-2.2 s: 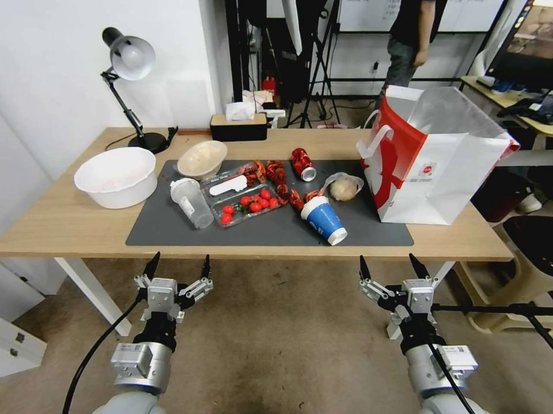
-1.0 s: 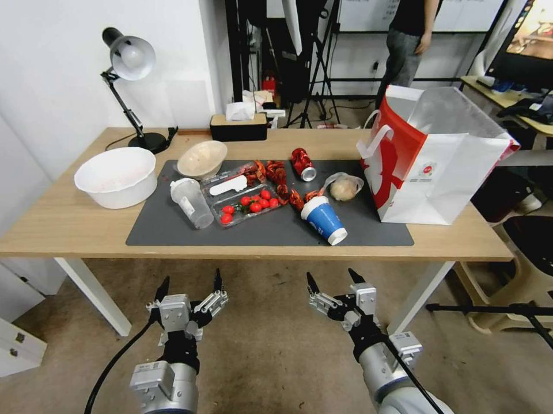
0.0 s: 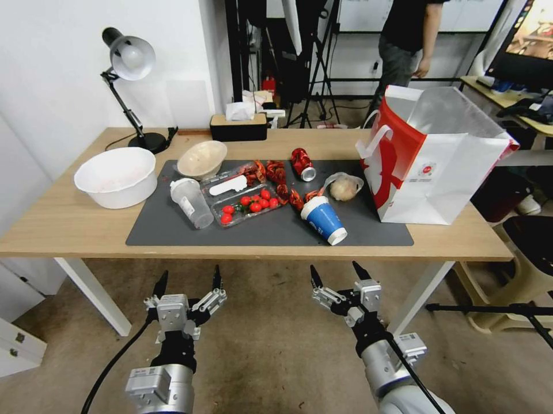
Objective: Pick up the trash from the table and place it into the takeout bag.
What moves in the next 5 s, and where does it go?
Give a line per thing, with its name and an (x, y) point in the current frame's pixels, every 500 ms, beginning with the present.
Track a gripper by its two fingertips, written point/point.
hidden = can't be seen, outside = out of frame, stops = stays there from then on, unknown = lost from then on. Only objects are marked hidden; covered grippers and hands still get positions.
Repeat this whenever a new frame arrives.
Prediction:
blue paper cup with white lid: (323, 219) (323, 219) (323, 219) (325, 218) (326, 217) (322, 215) (368, 148) (428, 82) (455, 88) hidden hidden
robot's right gripper: (353, 260)/(312, 264) (365, 248)/(323, 252) (355, 196)/(317, 206) (359, 202)/(323, 212) (356, 208)/(321, 218) (343, 216)/(321, 223) (331, 223)/(327, 224) (361, 160)/(360, 160) (472, 94)/(461, 92) (479, 104)/(442, 98) (481, 107)/(436, 101)

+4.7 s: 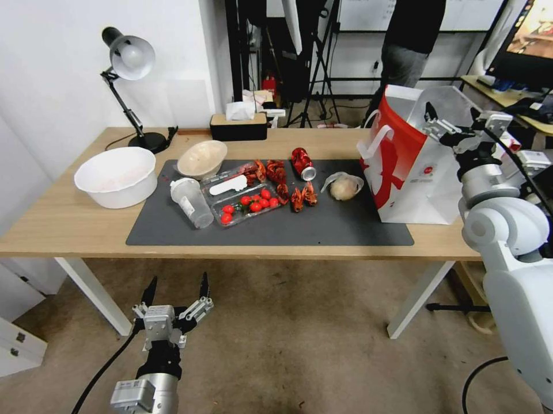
robot's right gripper: (481, 106)/(438, 100) (479, 107)/(434, 102) (465, 109)/(420, 105) (405, 206)/(362, 207) (384, 255)/(345, 256) (383, 251)/(344, 253) (378, 227)/(340, 228) (368, 193)/(331, 193) (365, 184)/(329, 183) (362, 180)/(327, 180) (361, 179)/(328, 180)

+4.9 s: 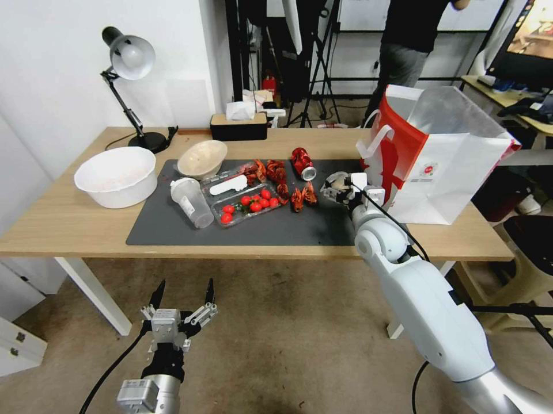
bun in clear plastic bag: (342, 186) (341, 185) (341, 185) (341, 185) (344, 176) (348, 162) (359, 130) (397, 93) (445, 85) (458, 92) hidden
robot's right gripper: (361, 179)/(328, 180) (363, 183)/(330, 183) (363, 187)/(332, 187) (362, 185)/(331, 184) (353, 185)/(337, 185) (347, 184)/(344, 184) (353, 153)/(350, 153) (378, 102)/(374, 103) (464, 80)/(459, 80) (473, 92)/(448, 90) (483, 96)/(434, 93)

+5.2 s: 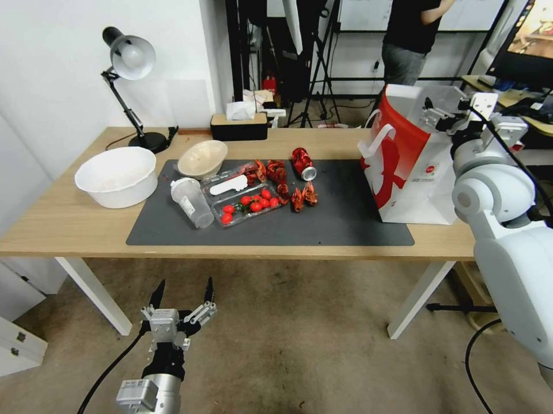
robot's right gripper: (481, 98)/(431, 95) (463, 98)/(416, 94) (430, 130)/(382, 130) (405, 177)/(362, 175) (395, 241)/(355, 239) (387, 258)/(348, 257) (384, 259)/(346, 259) (379, 244)/(340, 245) (367, 207)/(331, 208) (352, 181)/(316, 183) (328, 141)/(294, 145)

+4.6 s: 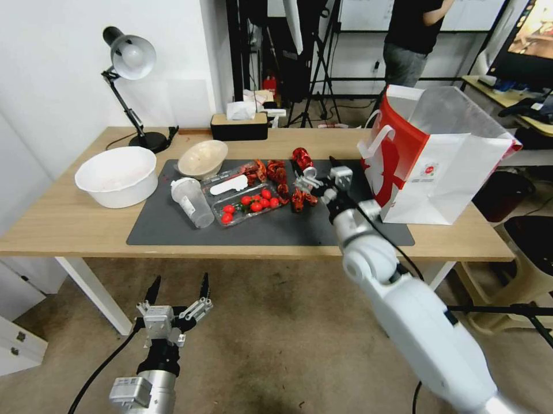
crushed red soda can: (303, 164) (303, 164) (303, 164) (303, 164) (303, 164) (303, 164) (303, 164) (304, 164) (305, 163) (308, 156) (321, 135)
robot's right gripper: (342, 170)/(307, 173) (325, 140)/(293, 143) (320, 153)/(291, 157) (321, 164)/(293, 168) (323, 166)/(295, 170) (323, 167)/(295, 171) (322, 167)/(295, 171) (315, 168)/(289, 172) (310, 170)/(294, 172) (314, 170)/(299, 172) (320, 155)/(304, 159)

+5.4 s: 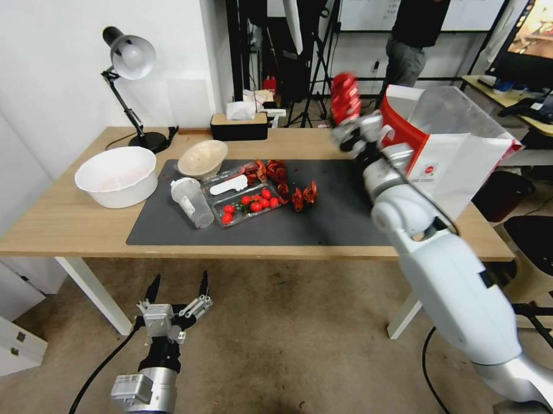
crushed red soda can: (346, 101) (450, 59) hidden hidden hidden hidden hidden hidden hidden hidden hidden
robot's left gripper: (163, 274)/(208, 271) (161, 276)/(206, 272) (161, 277)/(206, 273) (159, 278)/(205, 274) (156, 277)/(202, 274) (156, 275)/(202, 272) (157, 271)/(202, 268) (154, 249)/(197, 244) (150, 226)/(188, 221) (166, 213)/(202, 209) (173, 214)/(208, 209)
robot's right gripper: (324, 148)/(307, 152) (383, 91)/(359, 94) (476, 86)/(428, 83) (456, 94)/(408, 90) (404, 136)/(360, 136) (396, 218)/(354, 217) (397, 262)/(357, 262) (391, 270)/(352, 269) (382, 265)/(344, 267) (382, 267)/(344, 269) (386, 269)/(347, 271)

